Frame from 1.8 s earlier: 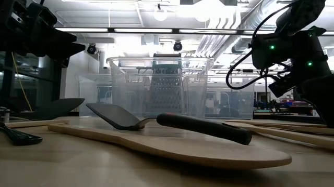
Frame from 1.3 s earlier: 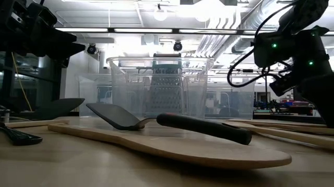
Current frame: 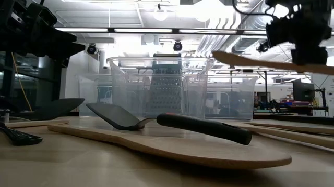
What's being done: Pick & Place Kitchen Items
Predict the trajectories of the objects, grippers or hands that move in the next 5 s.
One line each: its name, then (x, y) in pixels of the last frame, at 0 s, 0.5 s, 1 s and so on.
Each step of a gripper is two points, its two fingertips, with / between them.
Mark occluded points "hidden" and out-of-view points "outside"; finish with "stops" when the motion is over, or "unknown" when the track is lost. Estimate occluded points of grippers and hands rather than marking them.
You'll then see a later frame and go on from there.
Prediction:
wooden spoon: (282, 64) (234, 46) (187, 27) (174, 35) (170, 50) (166, 66) (163, 77) (160, 86) (159, 90) stops
robot's right gripper: (299, 66)/(300, 71) (247, 39)/(248, 44) (189, 30)/(191, 34) (175, 48)/(177, 50) (176, 64)/(178, 65) (175, 74)/(177, 76) (170, 84)/(173, 85) (169, 87)/(172, 89) (168, 75)/(173, 80) (187, 54)/(193, 60) (218, 56)/(223, 63)

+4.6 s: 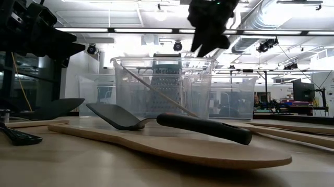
flat wooden spatula: (305, 128) (305, 128) (305, 128) (305, 128) (305, 128) (305, 128) (307, 129) (310, 130) (310, 115) (299, 73) (279, 36)
robot's right gripper: (193, 52)/(199, 58) (225, 57)/(231, 64) (261, 70)/(266, 76) (291, 78)/(298, 85) (325, 103)/(333, 107) (316, 135)/(328, 134) (315, 139)/(323, 138) (316, 139)/(320, 138) (324, 120)/(328, 121) (326, 69)/(327, 76) (277, 33)/(278, 42)

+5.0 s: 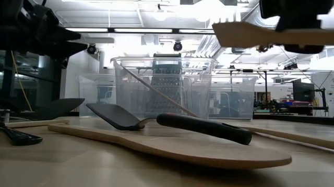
flat wooden spatula: (279, 36) (261, 10) (211, 5) (204, 9) (197, 12) (197, 14) (197, 16) (196, 19) (195, 22) (191, 25) (187, 16)
robot's left gripper: (86, 47)/(81, 37) (90, 24)/(85, 13) (118, 11)/outside outside (184, 13)/outside (191, 16)/(203, 7) (194, 16)/(203, 11) (196, 15)/(201, 12) (196, 20)/(198, 19) (198, 20)/(198, 19) (191, 4)/(191, 3)
robot's right gripper: (277, 33)/(278, 42) outside/(228, 9) outside outside outside/(202, 4) (200, 4)/(201, 9) (200, 5)/(201, 10) (199, 4)/(201, 9) (197, 6)/(199, 11) (199, 5)/(200, 8) outside/(215, 9)

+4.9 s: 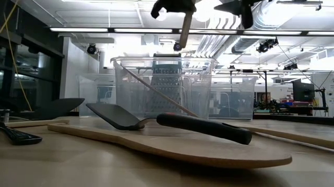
flat wooden spatula: (188, 19) (182, 7) (177, 11) (159, 22) (139, 32) (123, 47) (121, 61) (120, 75) (118, 82) (117, 83) (116, 94)
robot's left gripper: (192, 9)/(193, 8) (185, 2)/(185, 1) (180, 12)/(181, 11) (158, 28)/(159, 28) (134, 40)/(134, 39) (119, 54)/(120, 54) (117, 74)/(117, 74) (117, 84)/(118, 84) (117, 87)/(118, 87) (115, 88)/(116, 88) (113, 89)/(114, 88)
robot's right gripper: outside/(212, 8) outside/(221, 9) outside/(221, 9) (221, 2)/(222, 14) (221, 5)/(223, 16) (222, 6)/(223, 18) (222, 8)/(224, 20) (224, 17)/(227, 28) (223, 20)/(226, 31) stops

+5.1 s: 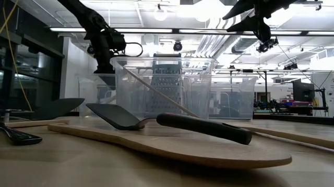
robot's left gripper: (113, 89)/(114, 88) (113, 84)/(114, 84) (112, 71)/(114, 70) (115, 45)/(117, 44) (115, 33)/(116, 31) (101, 21)/(101, 18) outside (77, 0)/outside outside stops
robot's right gripper: (223, 20)/(226, 30) (223, 20)/(226, 30) (223, 18)/(226, 29) (227, 8)/(227, 22) outside/(241, 3) outside outside (241, 34)/(251, 40) (248, 72)/(267, 79) (245, 91)/(270, 96) (243, 124)/(268, 124)

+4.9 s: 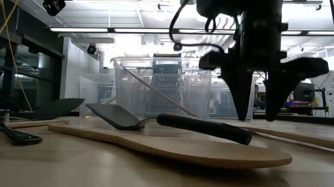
long wooden spatula: (292, 136) (292, 136) (291, 125) (291, 114) (290, 103) (247, 30) hidden hidden hidden (182, 2) (167, 15)
robot's left gripper: outside outside outside (72, 1)/outside (73, 1)/outside (74, 1)/outside outside (99, 7)/(98, 3) (100, 4)/(99, 0) (99, 4)/outside outside
robot's right gripper: (243, 118)/(268, 119) (245, 133)/(270, 133) (265, 148)/(281, 146) (272, 145)/(282, 143) (274, 106)/(283, 107) (266, 30)/(273, 36) outside outside outside outside outside

